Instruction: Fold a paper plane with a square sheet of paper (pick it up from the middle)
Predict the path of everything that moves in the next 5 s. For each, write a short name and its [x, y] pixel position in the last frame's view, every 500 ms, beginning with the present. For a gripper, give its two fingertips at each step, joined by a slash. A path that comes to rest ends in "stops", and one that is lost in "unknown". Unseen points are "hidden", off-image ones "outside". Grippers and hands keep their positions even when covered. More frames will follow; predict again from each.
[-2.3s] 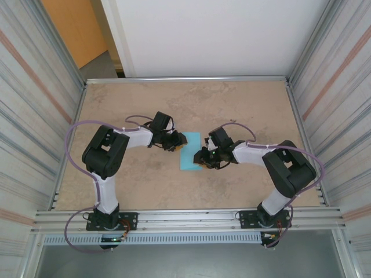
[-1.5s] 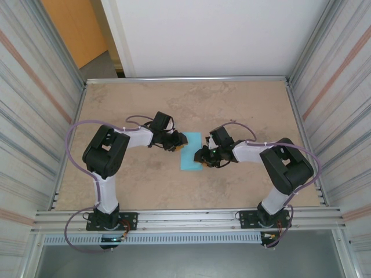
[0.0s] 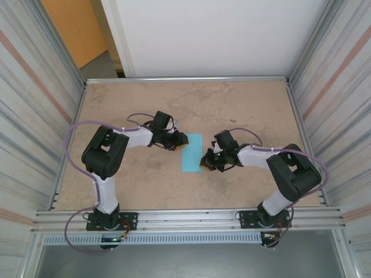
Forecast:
robot's left gripper: [185, 145]/[188, 143] [185, 146]/[188, 144] [185, 146]/[188, 144] [185, 146]/[188, 144] [185, 146]/[188, 144] [185, 146]/[188, 144] [185, 146]/[188, 144] [185, 146]/[188, 144] [178, 138]/[181, 135] [173, 144]/[176, 142] [184, 152]/[184, 152]
robot's right gripper: [200, 165]/[200, 165] [200, 163]/[200, 163] [193, 157]/[193, 157] [190, 155]/[190, 156] [189, 155]/[190, 155] [189, 155]/[189, 155] [189, 156]/[189, 156] [189, 156]/[189, 156] [185, 153]/[189, 156] [185, 154]/[189, 156] [188, 156]/[189, 156]

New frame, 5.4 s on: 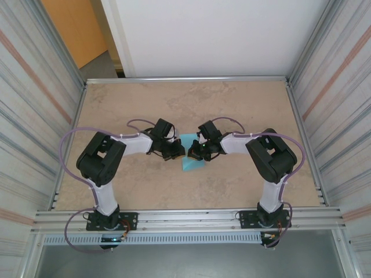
robot's left gripper: [185, 155]/[185, 155] [184, 156]/[185, 156] [184, 156]/[185, 156] [184, 156]/[185, 156] [185, 156]/[185, 156] [185, 156]/[185, 155] [190, 159]/[191, 159] [191, 164]/[192, 164] [192, 163]/[193, 163] [192, 163]/[192, 163] [188, 167]/[188, 167]
robot's right gripper: [188, 156]/[188, 156] [188, 153]/[189, 153] [192, 154]/[193, 154] [202, 147]/[202, 147] [195, 148]/[195, 149] [194, 154]/[194, 154] stops

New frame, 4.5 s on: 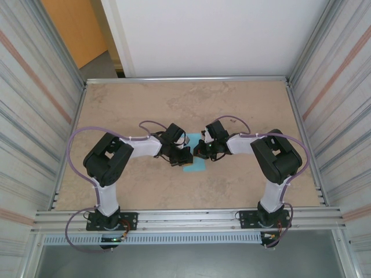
robot's left gripper: [192, 163]/[192, 163] [188, 167]/[188, 167] [179, 173]/[179, 173] [184, 164]/[185, 164] [184, 166]/[184, 166] [184, 166]/[184, 166] [184, 166]/[184, 166] [186, 156]/[189, 155] stops
robot's right gripper: [194, 155]/[194, 155] [194, 155]/[194, 155] [193, 155]/[194, 155] [193, 154]/[193, 155] [192, 155]/[193, 155] [188, 159]/[189, 159] [203, 147]/[204, 148] [201, 148]/[204, 150] [196, 150]/[200, 153] stops

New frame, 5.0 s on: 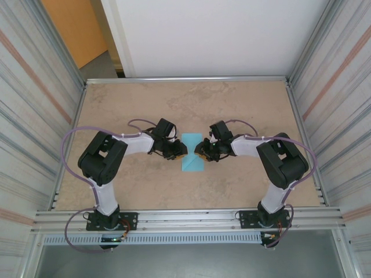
light blue paper sheet: [192, 152] [192, 152] [192, 152] [193, 142] [194, 126] [189, 120] [187, 117] [187, 118] [181, 124] [164, 134] [159, 142]
robot's left gripper: [184, 155]/[187, 154] [184, 155]/[187, 154] [184, 155]/[186, 154] [182, 153]/[185, 152] [169, 138]/[178, 133] [177, 132]/[184, 126] [182, 127]/[184, 124] [181, 126]/[182, 125] [177, 132]/[177, 132] [161, 132]/[163, 132] [156, 139]/[157, 139]
robot's right gripper: [195, 152]/[199, 155] [194, 152]/[197, 155] [191, 151]/[193, 153] [192, 152]/[192, 152] [196, 129]/[196, 129] [192, 121]/[192, 121] [189, 120]/[189, 120] [190, 118]/[190, 119] [203, 119]/[205, 122] [212, 125]/[217, 128] [216, 126]/[222, 129]

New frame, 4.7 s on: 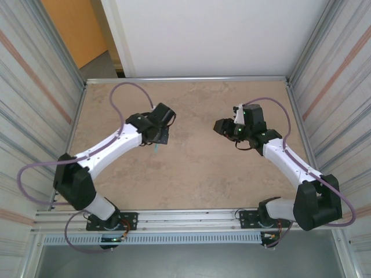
light blue paper sheet: [157, 138] [161, 145] [162, 147] [162, 147] [162, 147] [173, 151] [181, 154] [184, 155] stops
robot's left gripper: [157, 135]/[159, 135] [160, 143]/[162, 144] [165, 148]/[175, 149] [137, 151]/[152, 143] [135, 152]/[150, 143] [139, 153]/[154, 144] [157, 158]/[171, 150] [164, 162]/[177, 155] [168, 166]/[176, 162] [170, 170]/[176, 166] [174, 167]/[180, 164]
robot's right gripper: [214, 126]/[219, 129] [218, 125]/[223, 129] [216, 127]/[222, 131] [174, 145]/[180, 146] [163, 150]/[167, 150] [176, 155]/[180, 155] [190, 150]/[194, 151] [189, 154]/[192, 155] stops

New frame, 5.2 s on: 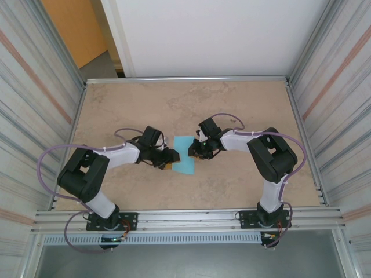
robot's left gripper: [175, 164]/[180, 161] [174, 158]/[177, 156] [175, 157]/[177, 156] [176, 156]/[176, 156] [177, 155]/[177, 155] [177, 154]/[177, 154] [177, 154]/[177, 154] [174, 154]/[176, 152] [165, 146]/[168, 142] [166, 157]/[171, 152] [168, 158]/[173, 152]
robot's right gripper: [189, 155]/[192, 155] [189, 155]/[192, 155] [189, 154]/[192, 155] [186, 147]/[194, 147] [179, 168]/[187, 160] [178, 170]/[186, 161] [181, 165]/[187, 160] [182, 165]/[183, 164] stops

